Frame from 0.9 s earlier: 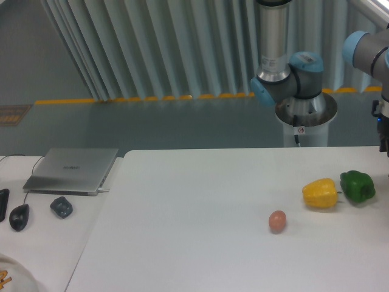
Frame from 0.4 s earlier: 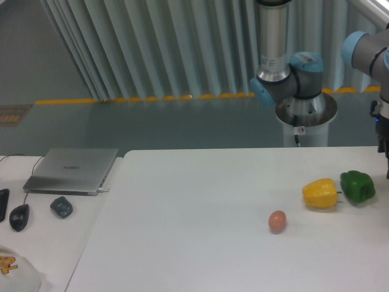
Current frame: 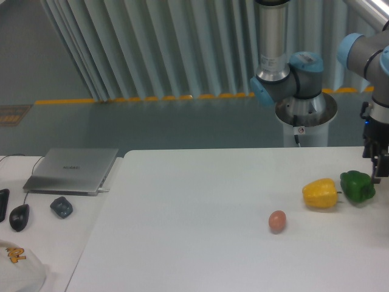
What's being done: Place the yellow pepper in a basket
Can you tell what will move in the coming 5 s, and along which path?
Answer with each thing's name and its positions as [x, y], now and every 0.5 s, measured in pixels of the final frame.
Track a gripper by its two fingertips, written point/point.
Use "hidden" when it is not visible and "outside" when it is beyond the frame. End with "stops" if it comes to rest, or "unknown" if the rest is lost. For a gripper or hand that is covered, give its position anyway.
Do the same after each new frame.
yellow pepper: [320, 193] [320, 193] [320, 193] [320, 193] [320, 193] [320, 193] [320, 193] [320, 194] [320, 196] [321, 198] [333, 192]
gripper: [374, 182]/[365, 159] [334, 183]/[331, 159] [327, 184]/[325, 159] [334, 193]/[331, 168] [331, 203]/[328, 178] [330, 203]/[327, 177] [329, 202]/[326, 176] [329, 206]/[326, 180] [328, 211]/[324, 185] [329, 208]/[326, 192] [340, 203]/[337, 188]

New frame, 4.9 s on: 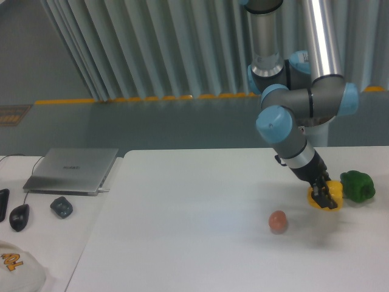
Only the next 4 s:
yellow pepper: [325, 195] [362, 182] hidden hidden hidden hidden hidden hidden hidden
gripper: [334, 205]/[332, 190] [369, 193]/[362, 179] outside outside outside outside outside outside outside

